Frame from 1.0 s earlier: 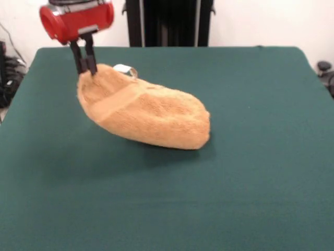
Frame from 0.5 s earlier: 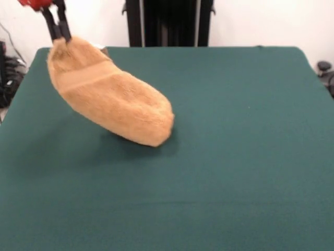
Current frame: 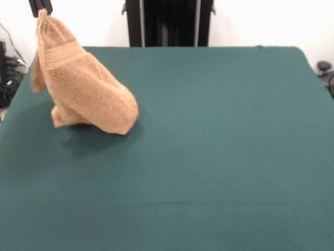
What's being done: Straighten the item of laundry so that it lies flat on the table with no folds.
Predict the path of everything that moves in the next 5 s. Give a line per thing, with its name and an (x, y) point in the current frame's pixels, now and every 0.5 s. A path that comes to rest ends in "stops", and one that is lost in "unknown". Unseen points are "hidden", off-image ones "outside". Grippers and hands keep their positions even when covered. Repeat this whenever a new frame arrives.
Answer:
orange towel: (80, 87) (49, 83) (52, 87) (69, 86) (89, 87) (137, 99) (159, 94) (117, 105) (106, 115) (88, 104) (73, 99)

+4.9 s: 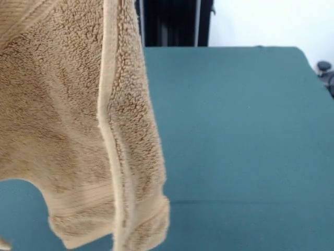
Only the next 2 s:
orange towel: (65, 99) (102, 97) (108, 99) (122, 90) (104, 76)

